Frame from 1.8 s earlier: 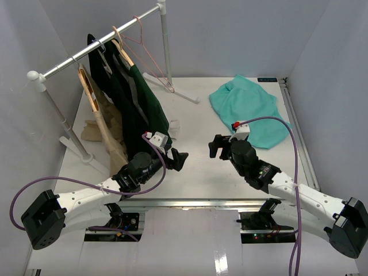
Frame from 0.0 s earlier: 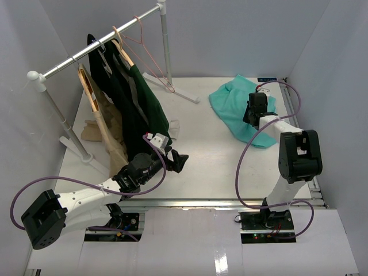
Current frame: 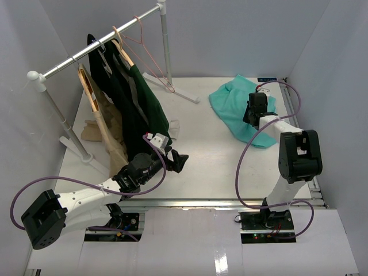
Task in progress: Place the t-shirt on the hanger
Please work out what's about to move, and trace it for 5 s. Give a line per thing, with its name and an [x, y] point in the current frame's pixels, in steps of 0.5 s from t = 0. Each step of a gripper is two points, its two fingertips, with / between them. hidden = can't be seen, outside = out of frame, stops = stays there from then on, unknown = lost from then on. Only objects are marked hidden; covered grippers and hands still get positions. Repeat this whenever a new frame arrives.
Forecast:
teal t-shirt: [246, 112] [234, 129] [221, 147] [223, 146] [224, 145] [222, 145] [220, 145] [220, 145] [220, 145] [219, 145] [215, 143]
robot's left gripper: [172, 147]/[187, 155] [168, 147]/[185, 151] [182, 147]/[198, 153] [201, 159]/[214, 167] [207, 159]/[207, 159] [202, 123]/[202, 123] [193, 122]/[195, 122] [203, 132]/[216, 138] [214, 165]/[225, 174] [216, 171]/[216, 171] [191, 153]/[191, 153]
robot's right gripper: [249, 118]/[249, 118] [219, 159]/[219, 159] [234, 142]/[244, 144] [241, 136]/[252, 140] [244, 137]/[244, 137] [263, 118]/[263, 118] [251, 137]/[251, 137] [246, 132]/[255, 136] [248, 137]/[258, 141] [247, 137]/[257, 140] [227, 145]/[237, 143]

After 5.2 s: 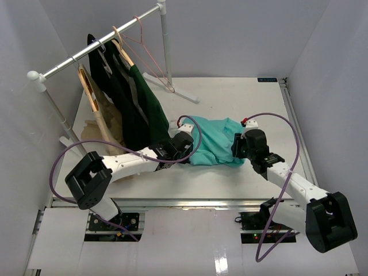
robot's left gripper: [187, 155]/[187, 155] [175, 157]/[175, 157] [174, 151]/[187, 154] [197, 155]/[208, 160] [198, 162]/[209, 166] [195, 163]/[205, 167] [197, 163]/[197, 163] [192, 152]/[192, 152] [188, 153]/[188, 153] [186, 153]/[186, 153] [182, 157]/[182, 157]
robot's right gripper: [232, 147]/[237, 147] [247, 126]/[248, 126] [234, 138]/[243, 138] [236, 143]/[245, 143] [239, 142]/[248, 143] [239, 142]/[249, 143] [237, 144]/[247, 144] [210, 153]/[219, 146] [206, 152]/[216, 145] [214, 144]/[225, 139] [211, 140]/[221, 135]

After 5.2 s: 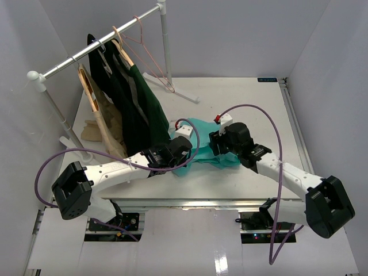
pink wire hanger: [146, 57] [146, 57] [146, 57] [146, 57] [146, 57] [144, 57] [145, 57] [146, 56] [148, 53] [149, 49] [158, 51]
robot's left gripper: [183, 156]/[183, 156] [182, 159]/[182, 159] [182, 161]/[182, 161] stops
robot's right gripper: [210, 144]/[220, 139] [210, 133]/[222, 127] [198, 83]/[211, 77] [173, 81]/[183, 73] [158, 82]/[167, 75] [155, 80]/[161, 76] [155, 75]/[158, 73] [157, 73]/[157, 73] [161, 69]/[161, 69] [161, 63]/[161, 63] [170, 62]/[170, 62]

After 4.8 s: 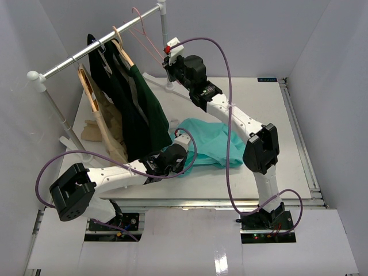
pink wire hanger: [149, 47] [168, 56] [211, 92] [225, 121] [227, 139] [227, 146] [229, 150] [230, 153] [225, 152] [218, 148] [211, 142]
robot's left gripper: [183, 162]/[183, 162] [183, 162]/[183, 162] [188, 154]/[188, 154] [190, 137]/[190, 137] [188, 135]/[188, 135] [185, 130]/[185, 130] [187, 128]/[187, 128] [188, 129]/[188, 129] [189, 127]/[189, 127] [197, 128]/[197, 128] [212, 129]/[212, 129]
robot's right gripper: [164, 63]/[164, 63] [180, 71]/[180, 71] [219, 109]/[219, 109] [237, 150]/[237, 150] [239, 156]/[239, 156] [238, 163]/[238, 163] [242, 168]/[242, 168] [243, 171]/[243, 171] [239, 170]/[239, 170] [231, 167]/[231, 167] [221, 158]/[221, 158]

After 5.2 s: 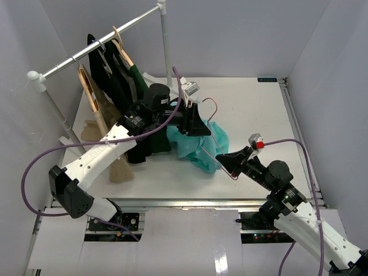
teal t-shirt: [200, 141] [187, 137] [181, 144] [175, 151] [174, 152] [172, 154] [171, 157] [173, 160] [174, 160] stops
pink wire hanger: [209, 140] [214, 145] [209, 151] [205, 156] [204, 157] [203, 157] [199, 157] [198, 155] [199, 155] [203, 155] [204, 155]
robot's left gripper: [207, 130]/[211, 133] [178, 116]/[188, 124] [181, 115]/[185, 134] [192, 141]/[191, 149] [193, 142]/[192, 151] [194, 141]/[193, 150] [196, 148]/[194, 158] [196, 152]/[195, 160] [198, 150]/[197, 158] [201, 151]/[199, 159] [202, 150]/[200, 158]
robot's right gripper: [216, 156]/[216, 156] [222, 160]/[222, 160] [221, 167]/[221, 167] [219, 172]/[219, 172] [217, 170]/[217, 170] [215, 171]/[215, 171] [214, 167]/[214, 167] [218, 165]/[218, 165] [220, 162]/[220, 162] [224, 165]/[224, 165] [226, 166]/[226, 166]

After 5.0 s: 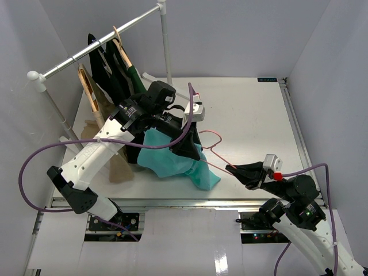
teal t-shirt: [175, 158] [177, 158] [172, 159] [173, 158] [172, 158] [172, 160] [172, 160] [170, 164] [174, 165] [174, 164] [178, 160]
pink wire hanger: [204, 155] [205, 153] [207, 157] [208, 155] [207, 155] [205, 155] [204, 154] [201, 156] [199, 152] [197, 140] [197, 132]
robot's left gripper: [202, 151]/[200, 158] [202, 144]/[201, 153] [198, 137]/[195, 155] [200, 137]/[197, 154] [199, 133]/[196, 153] [194, 132]/[193, 147] [190, 140]/[190, 148] [195, 146]/[194, 150] [197, 151]/[197, 151] [195, 135]/[195, 135] [193, 132]/[193, 132]
robot's right gripper: [226, 166]/[226, 166] [226, 166]/[226, 166] [229, 169]/[229, 169] [229, 169]/[229, 169] [228, 169]/[228, 169] [225, 169]/[225, 169] [225, 169]/[225, 169] [223, 166]/[223, 166] [220, 164]/[220, 164] [234, 147]/[242, 139] [213, 150]/[215, 148]

